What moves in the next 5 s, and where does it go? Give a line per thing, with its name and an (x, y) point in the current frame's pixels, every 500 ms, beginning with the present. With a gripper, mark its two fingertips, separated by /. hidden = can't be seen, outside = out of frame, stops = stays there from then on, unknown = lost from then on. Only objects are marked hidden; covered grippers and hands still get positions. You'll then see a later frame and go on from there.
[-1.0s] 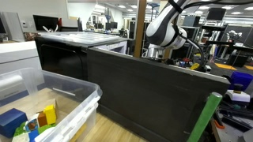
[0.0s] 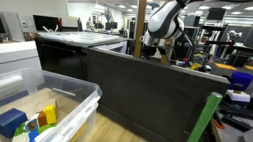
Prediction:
green snack bag: hidden hidden (140, 51) (138, 42) (131, 30) (117, 23) (104, 26) (100, 31) stops
black robot gripper: (143, 71)/(145, 71) (140, 59)/(142, 58) (137, 47)/(140, 46) (134, 36)/(136, 35) (127, 24)/(130, 23) (117, 17)/(119, 17) (106, 21)/(109, 21) (105, 21)/(111, 22) (115, 10)/(125, 12) (129, 6)/(138, 11) (139, 11)/(151, 17)

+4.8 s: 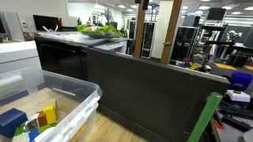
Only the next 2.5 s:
black microwave door with green handle: (150, 99) (150, 99) (148, 97) (135, 86) (122, 74) (115, 68)
black robot gripper: (137, 4)/(145, 10) (141, 23)/(161, 28) (145, 41)/(173, 44) (145, 44)/(165, 47) (145, 47)/(157, 49) (145, 49)/(153, 50)

